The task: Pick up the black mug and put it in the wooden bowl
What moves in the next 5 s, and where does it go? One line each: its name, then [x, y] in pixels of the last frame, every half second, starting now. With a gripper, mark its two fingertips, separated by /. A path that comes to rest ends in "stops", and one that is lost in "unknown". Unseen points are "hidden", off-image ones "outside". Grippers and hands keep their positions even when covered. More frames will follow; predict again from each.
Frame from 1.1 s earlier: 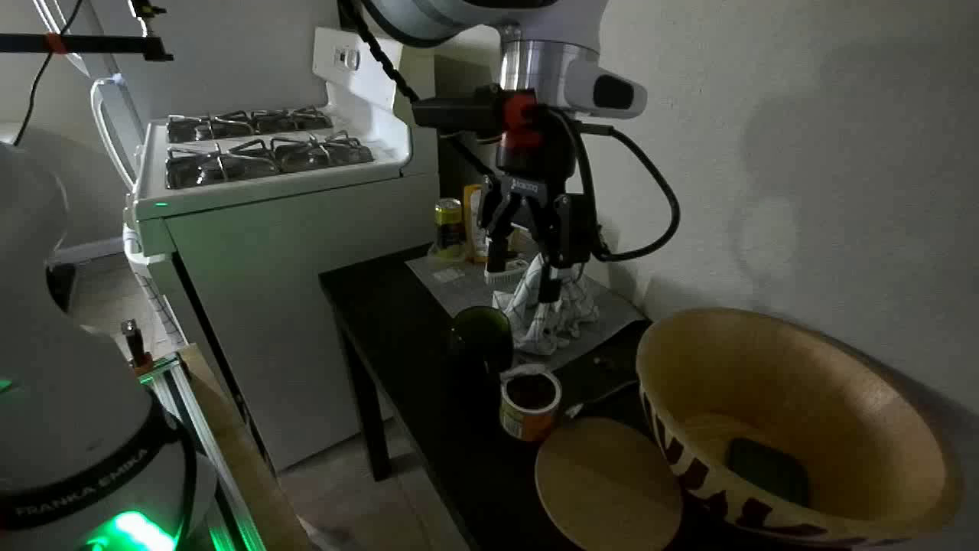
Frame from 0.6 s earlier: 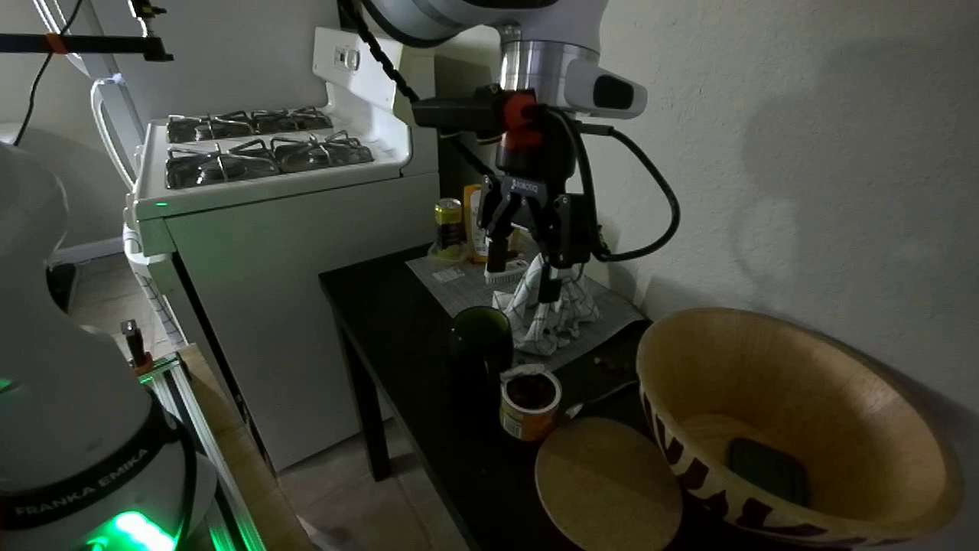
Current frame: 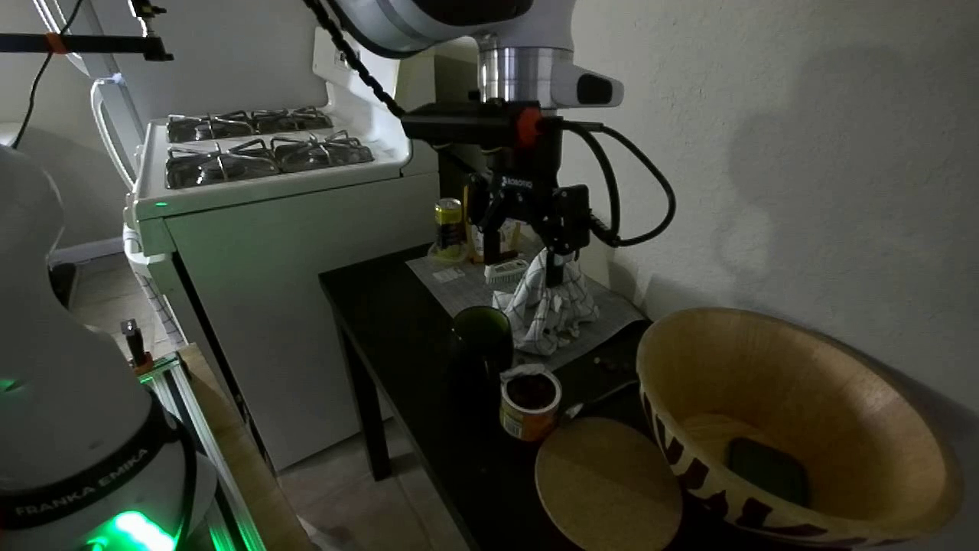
black mug: [480, 350] [480, 350] [480, 350] [480, 350] [480, 350] [480, 350] [480, 350] [480, 350] [478, 346] [505, 314] [538, 277]
gripper: [554, 285]/[496, 266] [538, 312]/[472, 302] [531, 345]/[460, 346] [525, 342]/[456, 345] [521, 343]/[457, 352] [508, 360]/[449, 368] [506, 364]/[469, 372] [498, 366]/[483, 369] [496, 360]/[483, 363] [511, 339]/[497, 341] [544, 301]/[528, 301]

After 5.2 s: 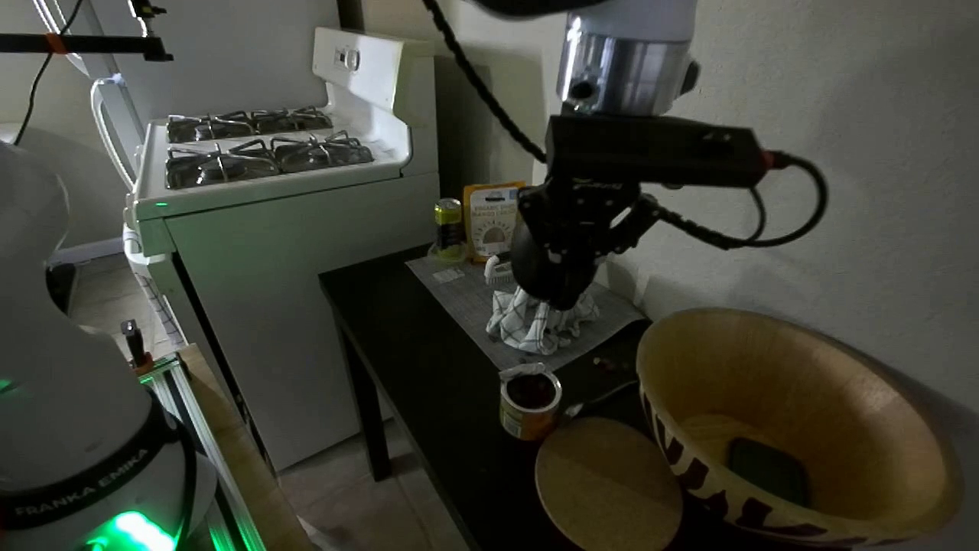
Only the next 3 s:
black mug: [551, 262] [670, 304] [766, 342] [789, 367] [772, 397] [756, 412] [743, 424]
gripper: [581, 282]/[563, 281] [715, 326]/[688, 322] [823, 373]/[793, 368] [837, 394]/[811, 391] [811, 432]/[788, 429] [778, 456]/[757, 452] [786, 456]/[752, 451]

